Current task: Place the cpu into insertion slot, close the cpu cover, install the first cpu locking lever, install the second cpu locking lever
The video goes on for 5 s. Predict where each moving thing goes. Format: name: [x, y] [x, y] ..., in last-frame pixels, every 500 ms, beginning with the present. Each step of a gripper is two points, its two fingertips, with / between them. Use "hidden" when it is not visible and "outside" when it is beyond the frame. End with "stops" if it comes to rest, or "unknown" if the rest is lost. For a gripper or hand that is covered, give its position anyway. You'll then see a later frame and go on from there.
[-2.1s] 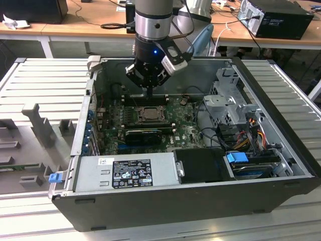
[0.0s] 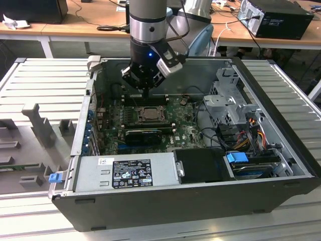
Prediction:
first metal CPU locking lever: [134, 101] [134, 101] [134, 101] [134, 101] [134, 101] [135, 101] [135, 101] [136, 101] [141, 101] [148, 102] [148, 102]
gripper: [145, 104]/[145, 104] [135, 104]/[135, 104] [126, 106]/[126, 106] [124, 104]/[124, 104] [124, 101]/[124, 101] [124, 100]/[124, 100] [126, 100]/[126, 100] [130, 100]/[129, 100] [134, 100]/[134, 100] [139, 100]/[138, 100] [144, 100]/[143, 100]

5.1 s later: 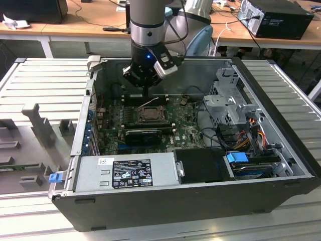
gripper: [144, 100]/[144, 100] [147, 103]/[147, 103] [149, 104]/[148, 104] [150, 105]/[150, 105] [152, 105]/[152, 105] [153, 105]/[153, 105] [154, 106]/[153, 106] [154, 108]/[154, 108] stops

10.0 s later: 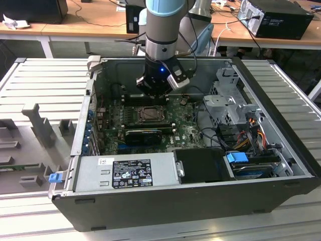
gripper: [155, 108]/[155, 108] [155, 109]/[155, 109] [155, 110]/[155, 110] [155, 110]/[155, 110] [155, 108]/[155, 108] [155, 108]/[155, 108] [156, 111]/[156, 111] [156, 113]/[156, 113] [156, 113]/[156, 113] [157, 114]/[157, 114] [157, 117]/[157, 117]

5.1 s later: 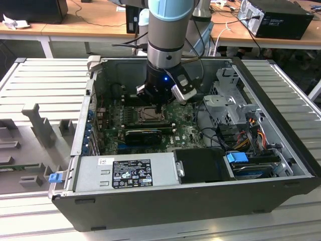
gripper: [157, 117]/[157, 117] [158, 120]/[158, 120] [154, 122]/[154, 122] [153, 122]/[153, 122] [151, 122]/[151, 122] [149, 123]/[149, 123] [148, 123]/[148, 123] [146, 123]/[146, 123] [146, 123]/[146, 123] [145, 123]/[145, 123] [144, 126]/[144, 126]

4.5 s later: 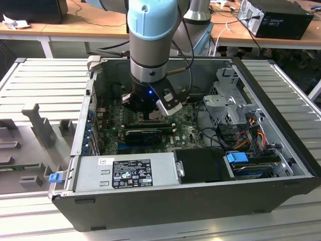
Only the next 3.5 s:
gripper: [145, 123]/[145, 123] [144, 126]/[144, 126] [142, 126]/[142, 126] [138, 127]/[138, 127] [137, 128]/[136, 128] stops

